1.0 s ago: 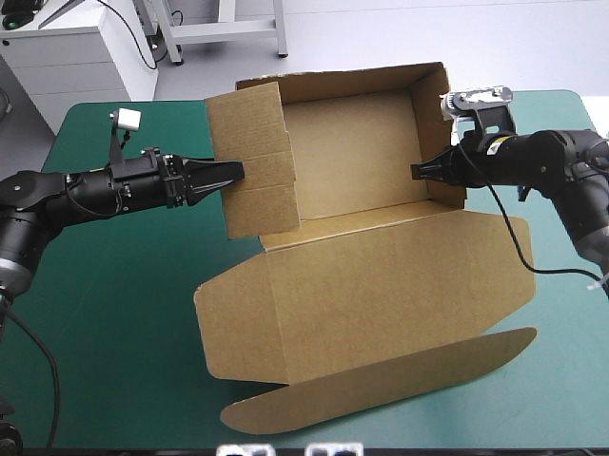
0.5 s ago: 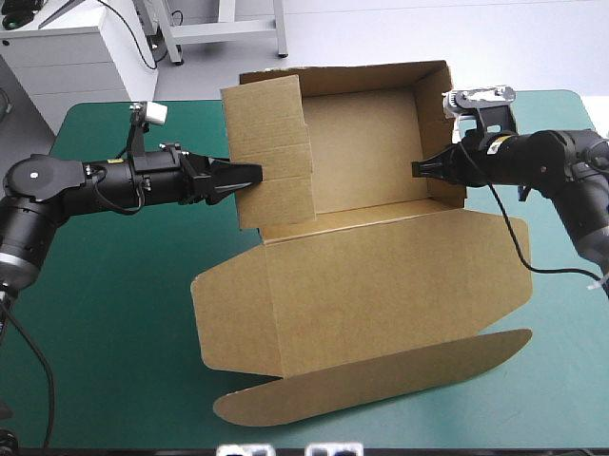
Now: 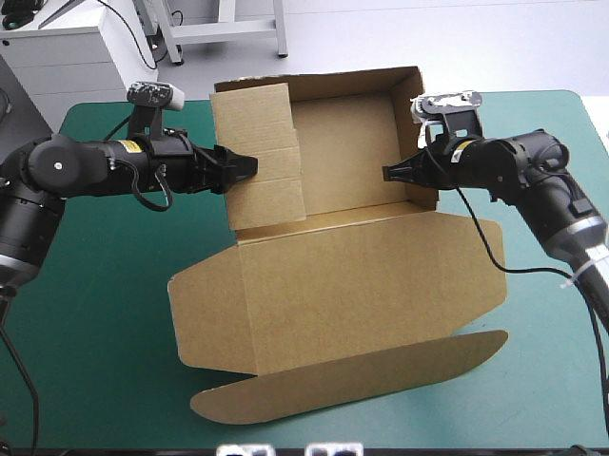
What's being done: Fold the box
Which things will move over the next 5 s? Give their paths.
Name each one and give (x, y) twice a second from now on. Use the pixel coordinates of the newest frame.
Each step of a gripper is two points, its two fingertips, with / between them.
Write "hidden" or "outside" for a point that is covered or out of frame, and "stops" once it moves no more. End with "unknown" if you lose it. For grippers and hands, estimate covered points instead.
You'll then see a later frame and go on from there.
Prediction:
brown cardboard box: (327, 250) (317, 248) (303, 245) (318, 285) (313, 299) (311, 302) (308, 300) stops
left gripper: (257, 169)/(256, 162) (241, 176)/(236, 172) (232, 166)/(224, 166) (251, 194)/(230, 195) (258, 208)/(235, 208) (260, 220)/(238, 215) (241, 188)/(223, 178) (177, 198)/(157, 162) (158, 277)/(136, 237) (146, 367)/(122, 328) (144, 418)/(121, 379)
right gripper: (384, 174)/(391, 171) (360, 170)/(369, 167) (350, 169)/(361, 167) (354, 199)/(372, 199) (348, 217)/(373, 217) (344, 214)/(370, 221) (349, 179)/(369, 194) (356, 175)/(377, 189) (351, 183)/(372, 197) (345, 192)/(365, 206) (345, 195)/(370, 208)

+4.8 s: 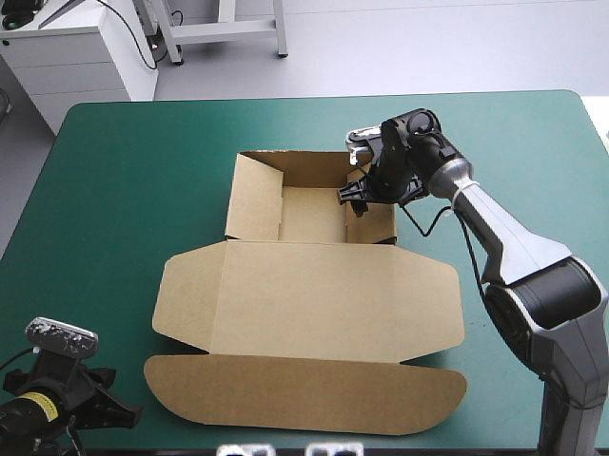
brown cardboard box: (308, 296) (309, 298) (379, 279) (450, 259) (521, 240) (525, 241) stops
left gripper: (139, 416)/(114, 377) (149, 421)/(130, 382) (151, 421)/(132, 383) (153, 421)/(134, 383) (155, 421)/(136, 384) (155, 421)/(136, 384) (155, 421)/(136, 384) (155, 421)/(137, 383) (156, 417)/(139, 375) (160, 417)/(143, 376) (165, 413)/(147, 373)
right gripper: (342, 197)/(361, 212) (350, 193)/(380, 203) (425, 178)/(454, 189) (501, 163)/(528, 174) (577, 147)/(603, 159) (584, 129)/(606, 140) (591, 110)/(607, 121) (556, 114)/(573, 109) (489, 216)/(500, 185) (478, 370)/(489, 307) (467, 429)/(480, 361)

